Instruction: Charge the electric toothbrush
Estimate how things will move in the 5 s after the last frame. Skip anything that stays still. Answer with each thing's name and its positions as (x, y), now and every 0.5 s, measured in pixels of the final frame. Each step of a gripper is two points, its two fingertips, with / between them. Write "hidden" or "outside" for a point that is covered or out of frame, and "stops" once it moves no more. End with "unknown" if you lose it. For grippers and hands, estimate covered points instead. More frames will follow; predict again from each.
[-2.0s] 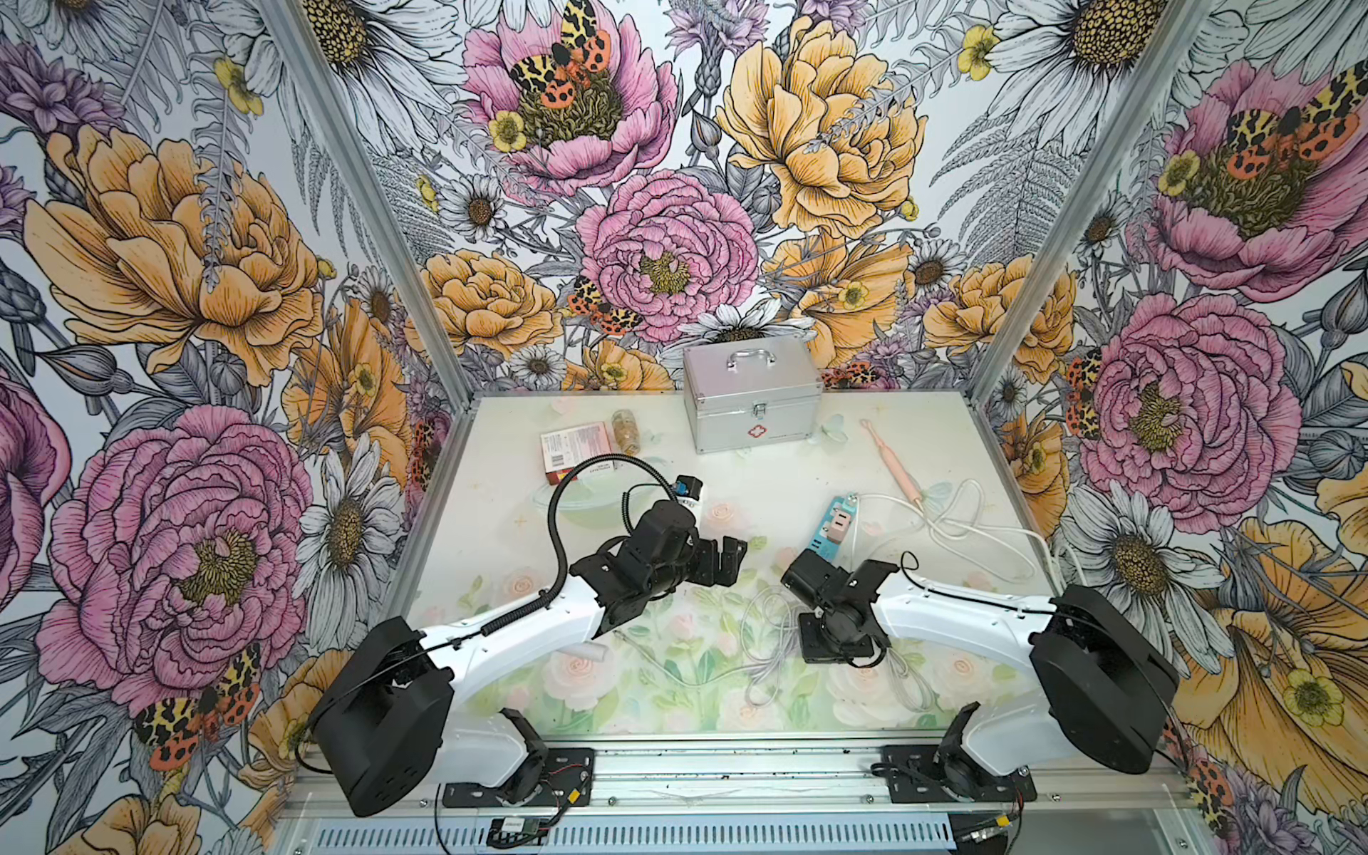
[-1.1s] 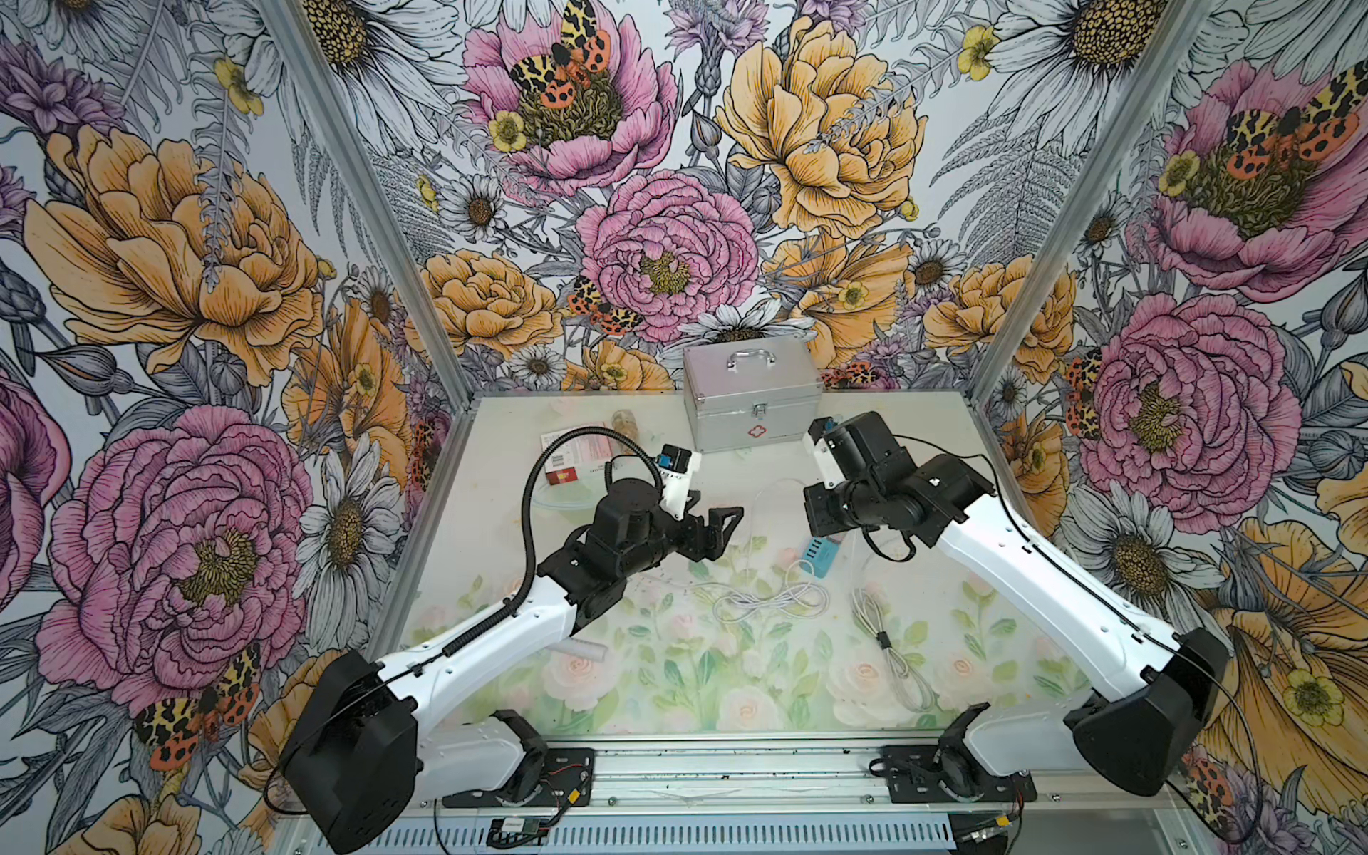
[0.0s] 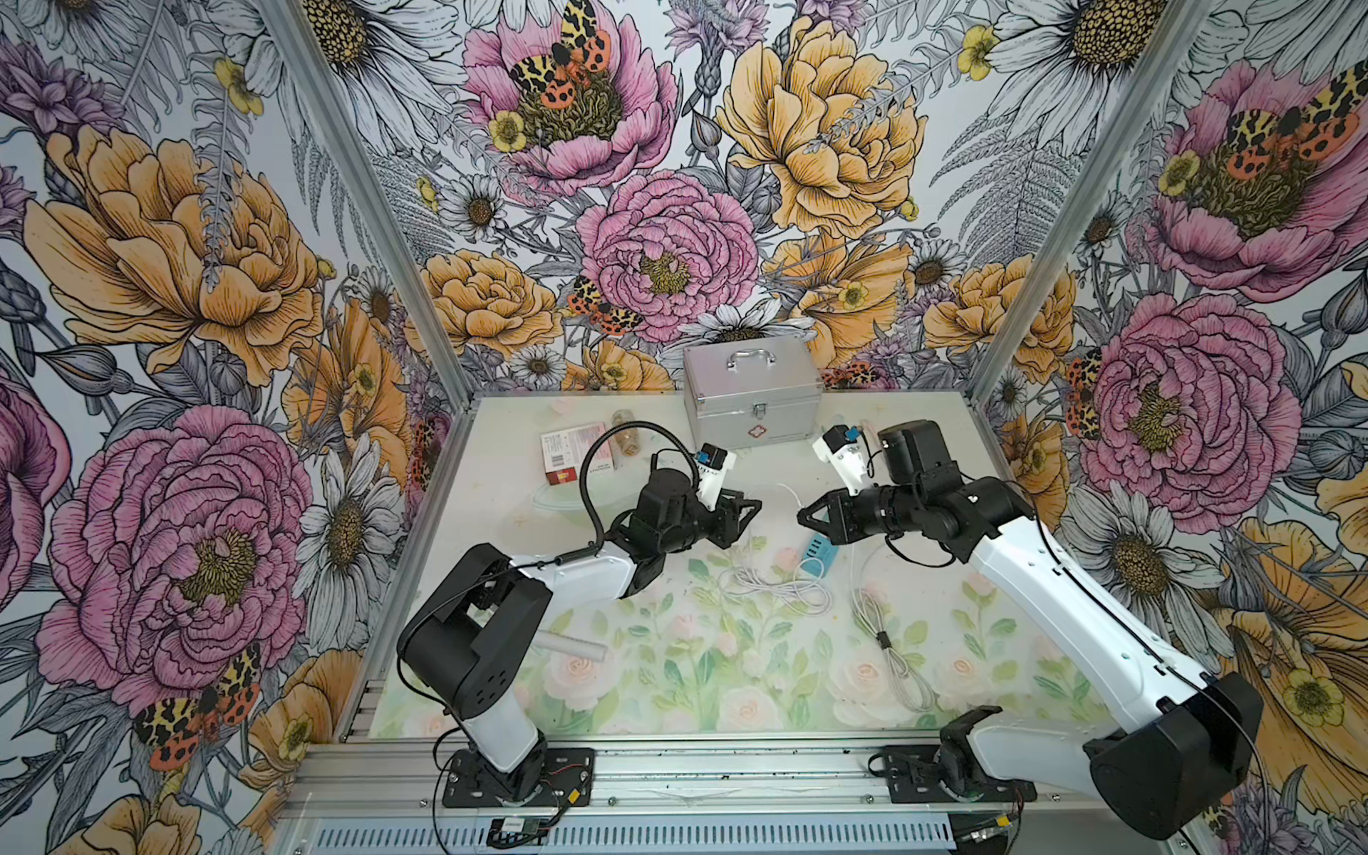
white charging cable: (780, 584) (780, 579) (745, 564) (722, 560) (721, 560) (719, 562) (710, 571) (712, 574) (720, 576) stops
left gripper: (761, 504)/(735, 539) (755, 496)/(748, 502) (744, 488)/(739, 495) (740, 483)/(735, 489) (740, 483)/(735, 489) (740, 485)/(735, 491) (726, 492)/(722, 498) (718, 492)/(714, 499) (735, 505)/(731, 512) (759, 523)/(755, 529) (765, 516)/(760, 522)
right gripper: (797, 515)/(799, 522) (797, 522)/(799, 528) (788, 508)/(790, 516) (778, 496)/(785, 505) (771, 498)/(788, 519) (761, 507)/(768, 516) (750, 504)/(755, 510) (749, 494)/(751, 501) (756, 483)/(758, 490) (759, 481)/(762, 487) (765, 487)/(769, 491)

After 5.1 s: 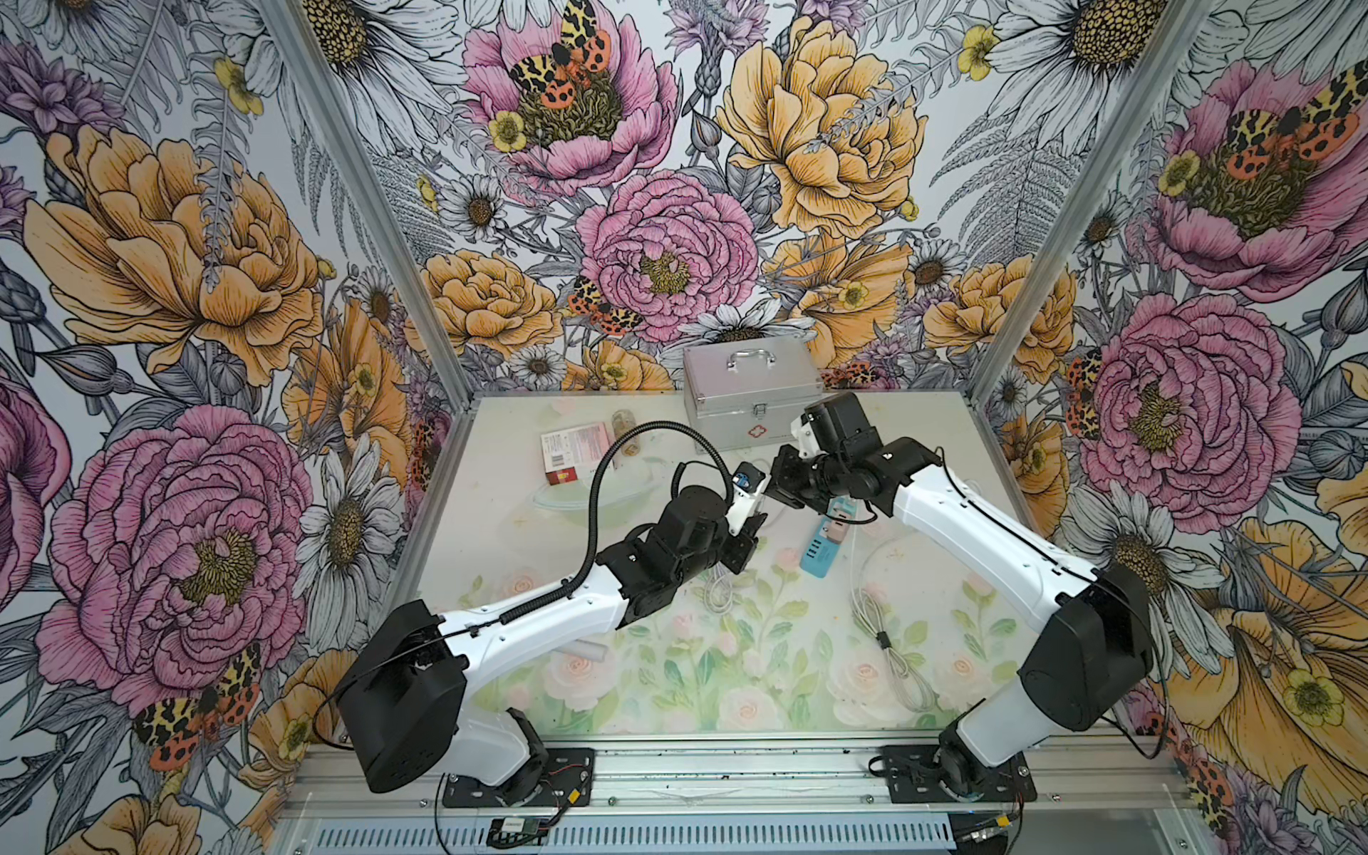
white charging cable: (722, 581) (722, 581) (720, 579) (720, 575) (720, 575) (721, 576) (722, 577) (722, 577) (728, 570) (748, 551) (748, 551)
left gripper: (765, 515)/(761, 522) (763, 514)/(759, 520) (759, 509)/(755, 516) (763, 498)/(759, 504) (765, 496)/(761, 503) (766, 499)/(762, 506) (767, 502)/(762, 508) (765, 505)/(759, 514) (747, 517)/(736, 540) (742, 542)/(729, 574) (740, 545)/(726, 579)
right gripper: (765, 487)/(769, 492) (764, 487)/(768, 491) (761, 482)/(766, 487) (761, 466)/(769, 476) (759, 477)/(763, 483) (760, 477)/(764, 483) (760, 477)/(765, 483) (766, 479)/(770, 485) (797, 495)/(802, 501) (814, 508)/(819, 513) (813, 518)/(817, 523)

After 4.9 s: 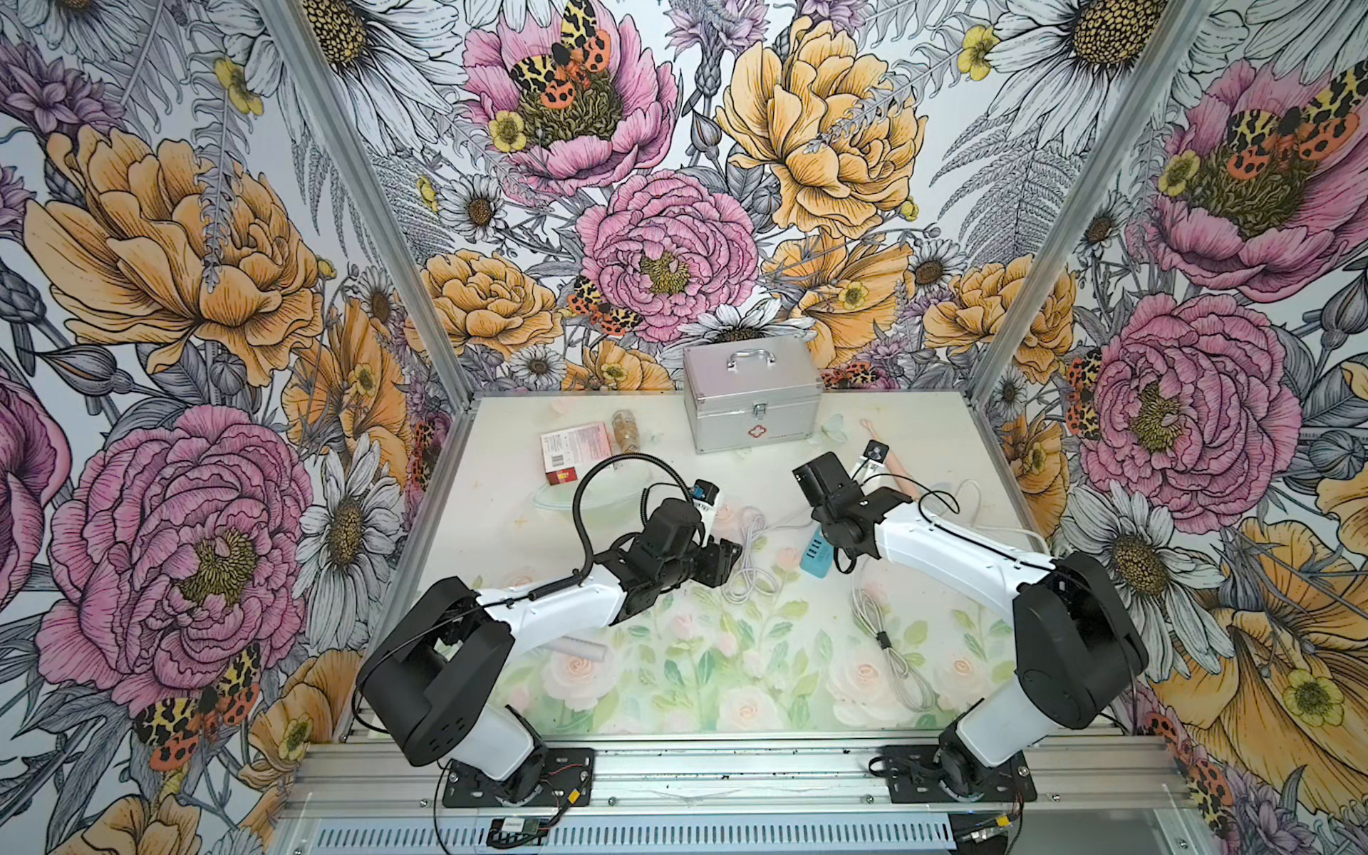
left gripper: (742, 545)/(729, 577) (732, 545)/(716, 584) (724, 544)/(707, 583) (722, 541)/(704, 582) (720, 543)/(702, 584) stops
right gripper: (814, 515)/(819, 519) (808, 528)/(812, 532) (803, 534)/(807, 538) (802, 538)/(806, 542) stops

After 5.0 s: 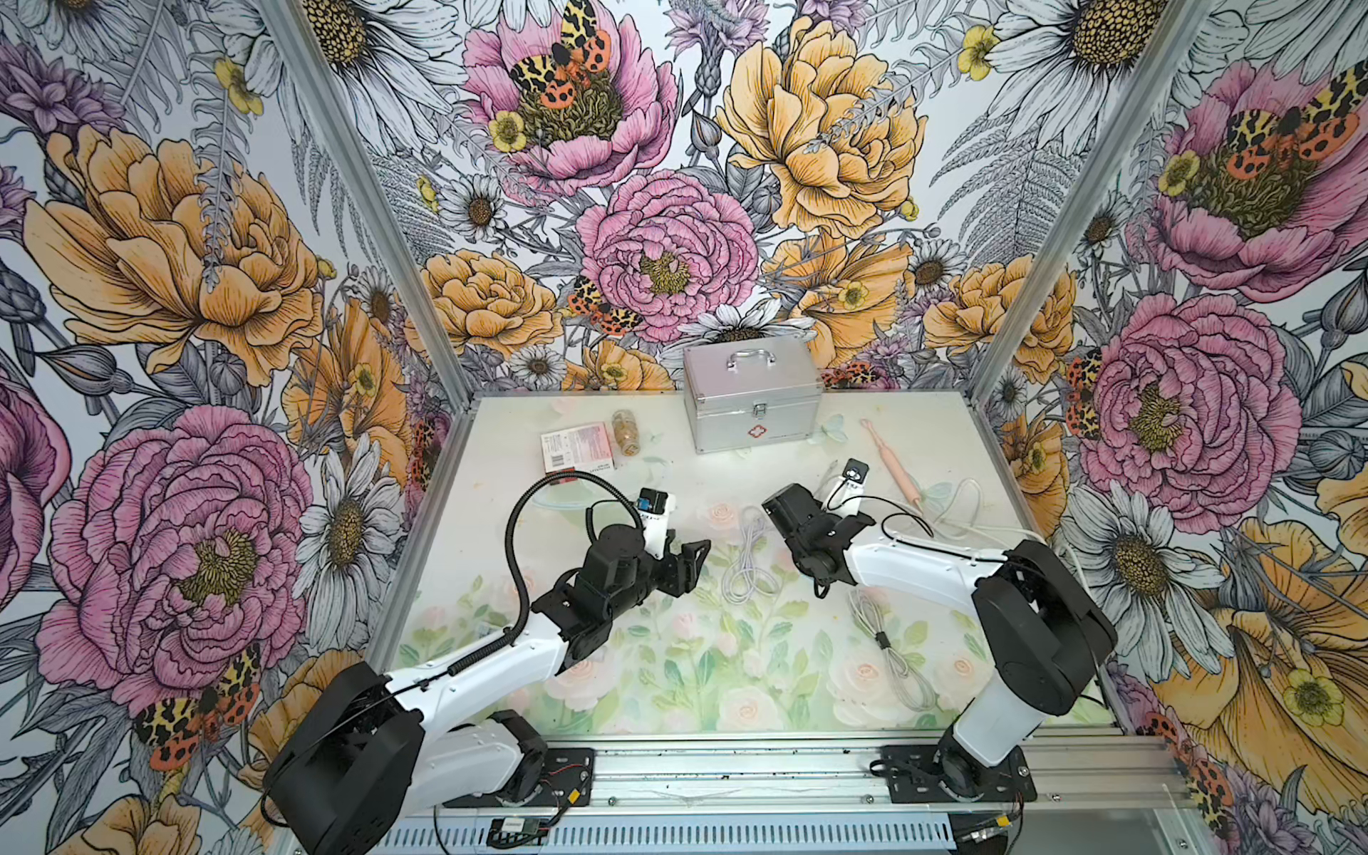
left gripper: (710, 541)/(692, 586) (709, 542)/(692, 586) (708, 542)/(691, 586) (708, 543)/(690, 586) (708, 542)/(691, 585) (712, 539)/(695, 584) (713, 529)/(697, 574) (702, 518)/(687, 563) (696, 520)/(686, 562) (704, 511)/(694, 552) (712, 503)/(703, 542)
right gripper: (802, 545)/(806, 549) (803, 534)/(808, 539) (805, 524)/(809, 528) (809, 519)/(813, 523) (815, 522)/(819, 526) (819, 524)/(823, 528) (805, 544)/(812, 555) (752, 540)/(755, 562) (736, 539)/(739, 562) (760, 511)/(769, 532) (784, 482)/(799, 501)

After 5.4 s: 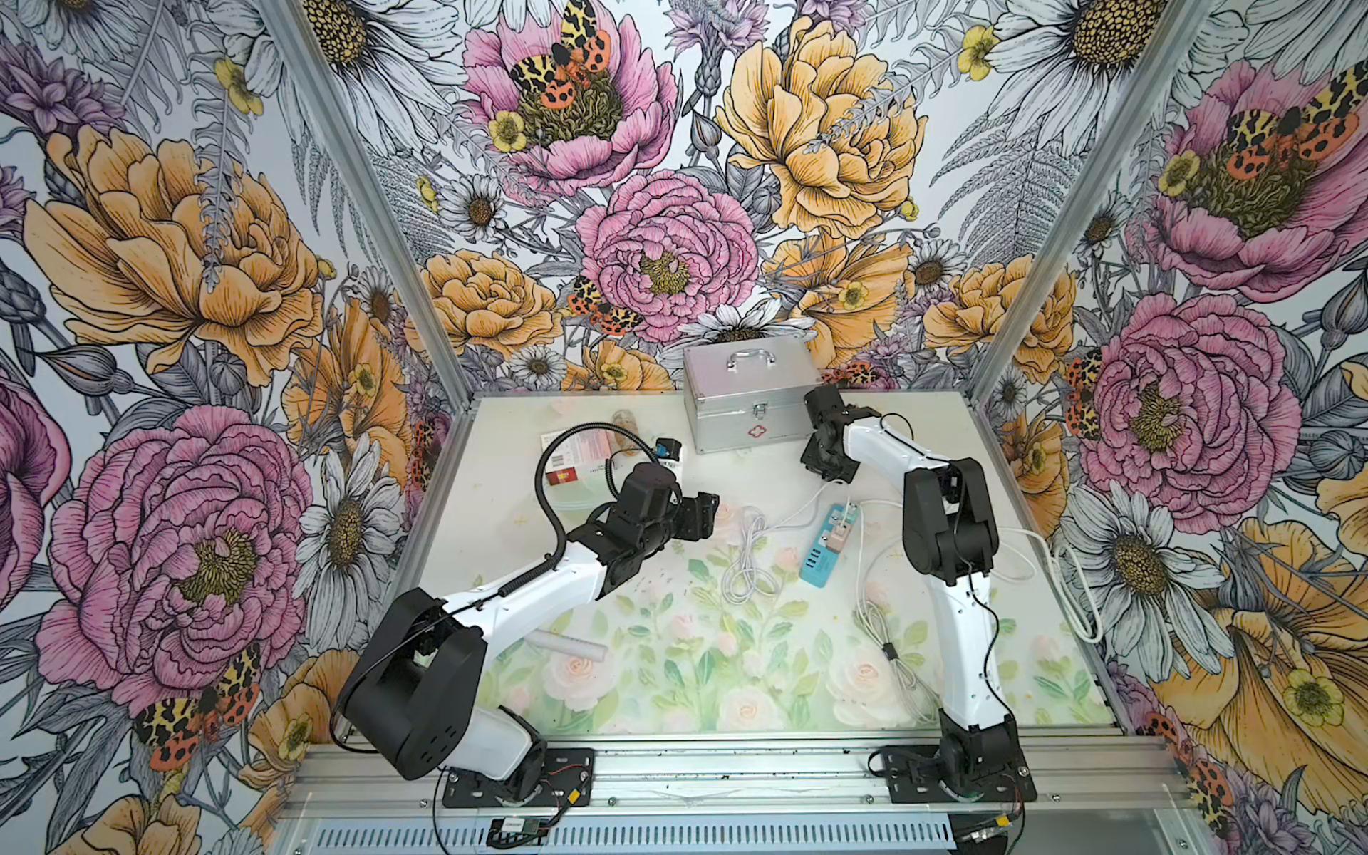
white charging cable: (748, 551) (748, 551) (750, 551) (759, 526) (751, 542) (743, 556) (737, 575) stops
white electric toothbrush: (556, 641) (556, 641) (556, 641) (556, 641) (556, 641) (556, 641) (556, 641) hidden hidden (569, 603) (610, 494)
left gripper: (718, 496)/(710, 534) (716, 494)/(708, 532) (695, 475)/(684, 515) (686, 440)/(663, 483) (703, 467)/(675, 504) (667, 491)/(651, 524) (624, 596)/(596, 622) (607, 619)/(580, 648) (593, 636)/(577, 656) (592, 617)/(583, 630) (626, 497)/(617, 510)
right gripper: (804, 460)/(823, 477) (808, 460)/(827, 477) (802, 430)/(810, 440) (748, 440)/(752, 447) (727, 484)/(729, 490) (721, 491)/(723, 497) (692, 522)/(695, 528) (688, 537)/(690, 543) (686, 544)/(688, 551) (685, 541)/(687, 548) (685, 522)/(687, 528)

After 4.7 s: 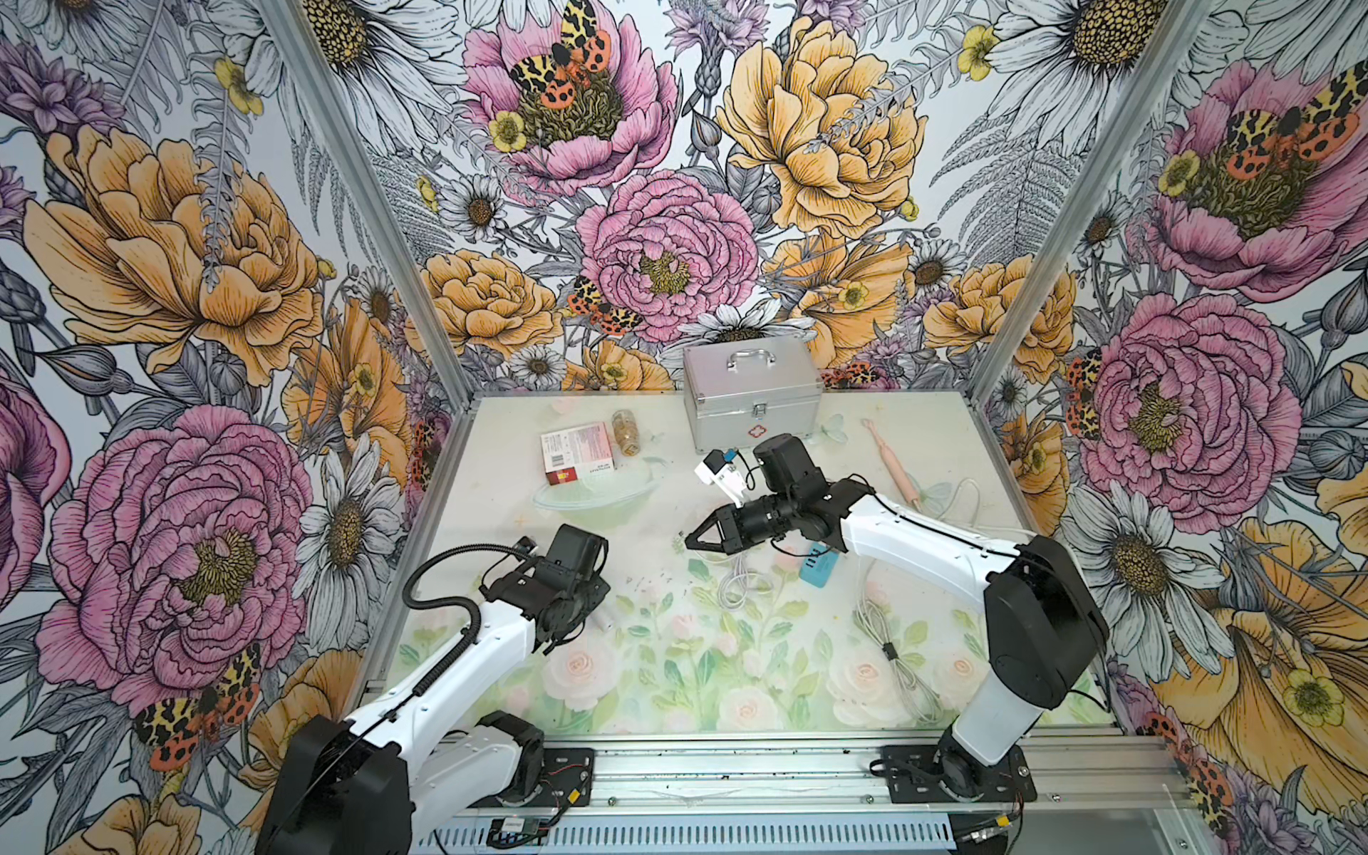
white charging cable: (740, 579) (732, 579) (730, 587) (731, 590) (727, 583) (722, 575) stops
white electric toothbrush: (569, 603) (628, 457) (653, 413) (662, 403) (665, 398) (667, 393) (668, 388) stops
left gripper: (594, 601)/(586, 613) (643, 460)/(634, 474) (668, 416)/(658, 430) (675, 404)/(664, 419) (678, 398)/(667, 413) (680, 393)/(669, 408) (682, 388)/(672, 403) stops
right gripper: (684, 539)/(686, 545) (684, 506)/(686, 512) (683, 488)/(685, 495) (689, 479)/(691, 486) (691, 469)/(694, 476) stops

